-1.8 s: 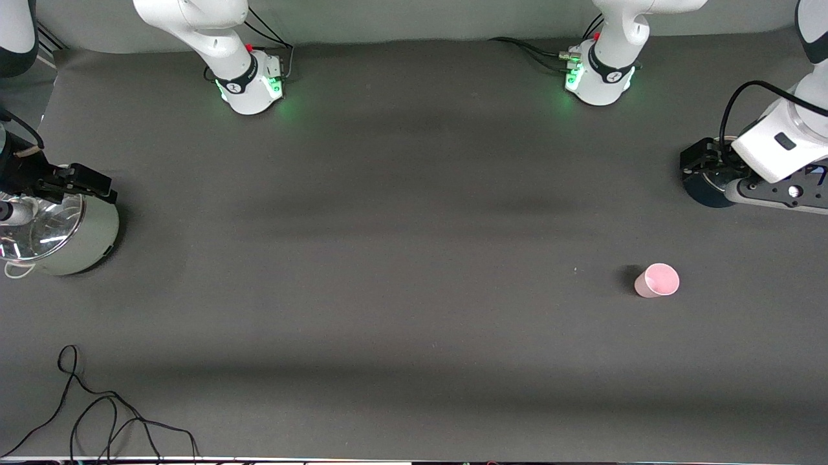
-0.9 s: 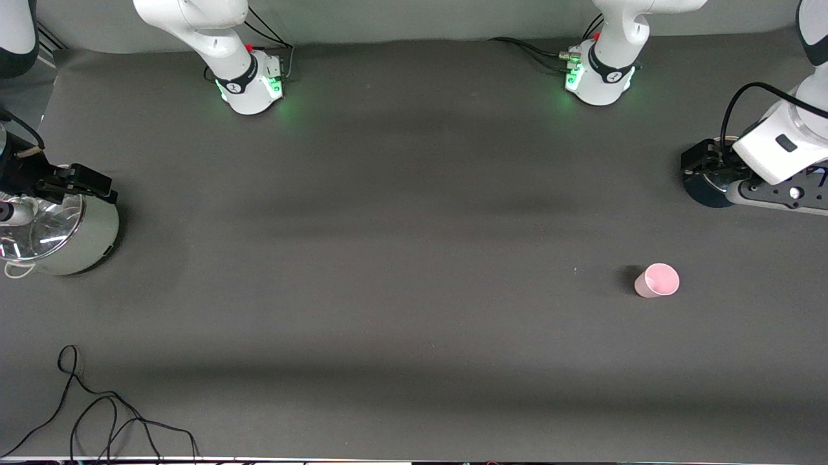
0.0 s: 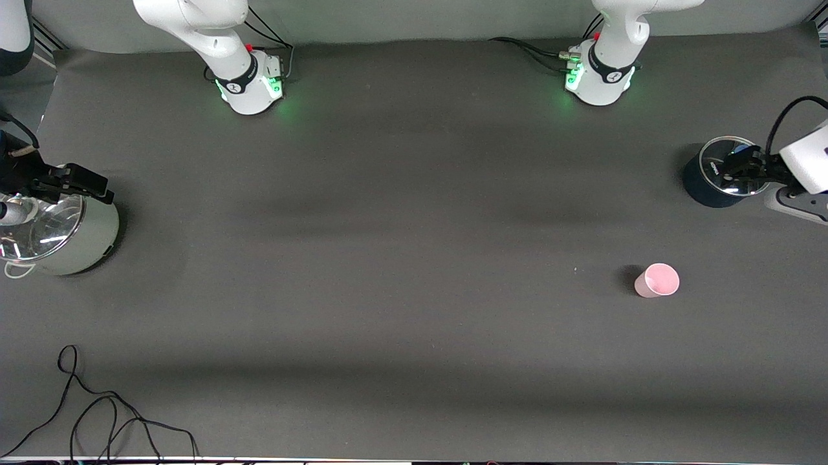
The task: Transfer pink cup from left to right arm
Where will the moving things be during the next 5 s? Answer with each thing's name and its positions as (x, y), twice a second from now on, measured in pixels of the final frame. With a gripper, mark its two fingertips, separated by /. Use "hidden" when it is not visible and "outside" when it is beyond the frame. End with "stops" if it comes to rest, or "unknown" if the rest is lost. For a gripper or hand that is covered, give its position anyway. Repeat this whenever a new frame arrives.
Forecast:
pink cup: (657, 280) (657, 280) (657, 280) (656, 280) (654, 279) (653, 279) (653, 279) (653, 279) (653, 279) (651, 283) (631, 304)
robot's left gripper: (724, 183)/(780, 199) (744, 196)/(789, 227) (739, 216)/(766, 254) (714, 237)/(726, 274) (673, 247)/(678, 281) (669, 249)/(674, 283) (662, 258)/(669, 293) (655, 264)/(664, 299) (643, 266)/(651, 301) (638, 272)/(644, 298) (623, 288)/(629, 316)

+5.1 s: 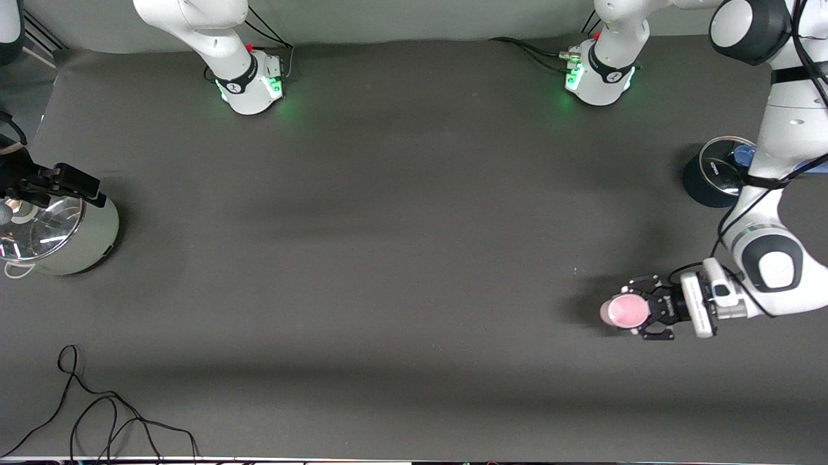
pink cup: (625, 311) (565, 342) (486, 345) (409, 310) (368, 273) (356, 265) stops
robot's left gripper: (612, 298)/(619, 326) (549, 331)/(562, 359) (468, 336)/(488, 362) (390, 305)/(414, 328) (354, 272)/(377, 295) (343, 264)/(364, 286) stops
robot's right gripper: (51, 203)/(102, 203) (57, 203)/(108, 202) (57, 203)/(109, 202) (59, 203)/(110, 202) (60, 205)/(111, 203) (79, 225)/(132, 220) (135, 251)/(186, 245) (191, 262)/(240, 253) (233, 275)/(281, 269) (257, 268)/(305, 267) (279, 270)/(326, 270)

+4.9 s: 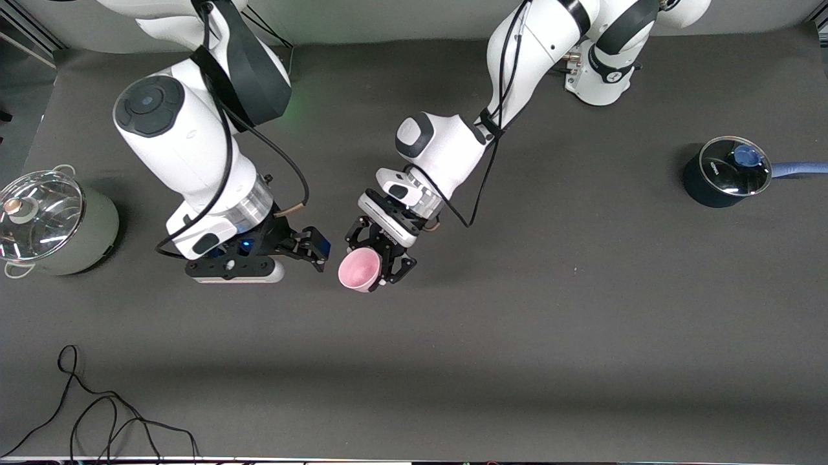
pink cup: (360, 269) (361, 270) (362, 269) (361, 268) (361, 267) (360, 267) (358, 269) (356, 272) (326, 288) (267, 305) (188, 317)
robot's left gripper: (345, 268)/(368, 290) (347, 269)/(370, 291) (347, 269)/(371, 289) (346, 268)/(370, 288) (346, 268)/(370, 288) (344, 266)/(368, 286) (344, 263)/(374, 288) (346, 264)/(378, 291) (356, 276)/(385, 305) (425, 320)/(452, 357) (523, 322)/(549, 363)
robot's right gripper: (273, 269)/(321, 268) (308, 275)/(353, 275) (312, 277)/(356, 278) (319, 274)/(362, 274) (331, 273)/(350, 273) (343, 272)/(344, 272) (342, 271)/(343, 271) (341, 273)/(342, 273) (333, 284)/(334, 284) (258, 306)/(259, 307) (154, 318)/(156, 318)

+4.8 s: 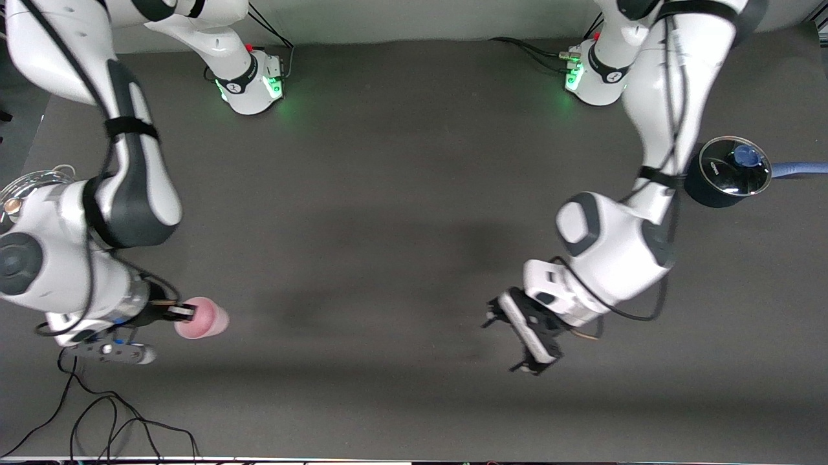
pink cup: (201, 318) (163, 316) (125, 314) (123, 319) (132, 322) stops
robot's left gripper: (486, 328)/(511, 367) (607, 310)/(634, 350) (671, 269)/(707, 300) (696, 197)/(741, 212) (665, 187)/(716, 199) (671, 195)/(725, 207) (692, 202)/(749, 212) (681, 203)/(737, 214) (683, 204)/(739, 214) (684, 204)/(741, 215) (677, 201)/(733, 213)
robot's right gripper: (185, 317)/(186, 318) (114, 312)/(115, 312) (95, 320)/(96, 320) (111, 323)/(113, 322) (121, 328)/(122, 328) (108, 331)/(132, 325) (81, 326)/(117, 317) (55, 292)/(96, 284) (61, 255)/(107, 247) (70, 233)/(117, 224) (62, 239)/(115, 233)

